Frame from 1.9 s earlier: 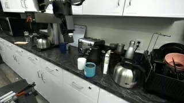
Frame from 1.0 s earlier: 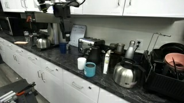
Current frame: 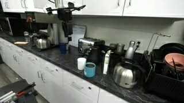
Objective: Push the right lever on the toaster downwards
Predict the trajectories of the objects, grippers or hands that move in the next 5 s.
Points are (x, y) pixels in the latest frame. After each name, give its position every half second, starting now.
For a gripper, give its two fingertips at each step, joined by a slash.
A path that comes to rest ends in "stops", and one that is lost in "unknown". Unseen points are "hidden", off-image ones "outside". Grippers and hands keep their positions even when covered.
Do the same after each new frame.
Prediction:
gripper: (70, 40)/(66, 37) (67, 39)/(67, 34) (68, 40)/(69, 34) (69, 40)/(71, 34) (75, 42)/(77, 36) (75, 41)/(77, 36) (79, 43)/(80, 37) (86, 44)/(86, 38) (89, 42)/(90, 39) (90, 43)/(91, 42) (91, 43)/(91, 43)

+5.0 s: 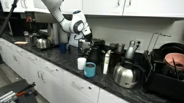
black toaster lever: (89, 45) (89, 45) (89, 45) (89, 45) (89, 45) (89, 45) (89, 45) (89, 46) (89, 48) (89, 50) (89, 50)
gripper: (91, 43)/(91, 43) (91, 43)/(91, 43) (91, 43)/(91, 43) (91, 42)/(91, 42) (89, 43)/(89, 43) (89, 43)/(89, 43) (90, 44)/(90, 44) (89, 45)/(90, 45) (89, 47)/(89, 47) (89, 48)/(89, 48) (89, 49)/(89, 49)

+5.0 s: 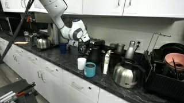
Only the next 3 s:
black toaster lever: (89, 50) (89, 51) (89, 51) (89, 51) (89, 49) (89, 47) (89, 45)
gripper: (89, 49)/(89, 49) (89, 49)/(89, 49) (89, 49)/(89, 49) (89, 49)/(89, 49) (89, 49)/(89, 49) (90, 49)/(90, 49) (89, 44)/(89, 43)

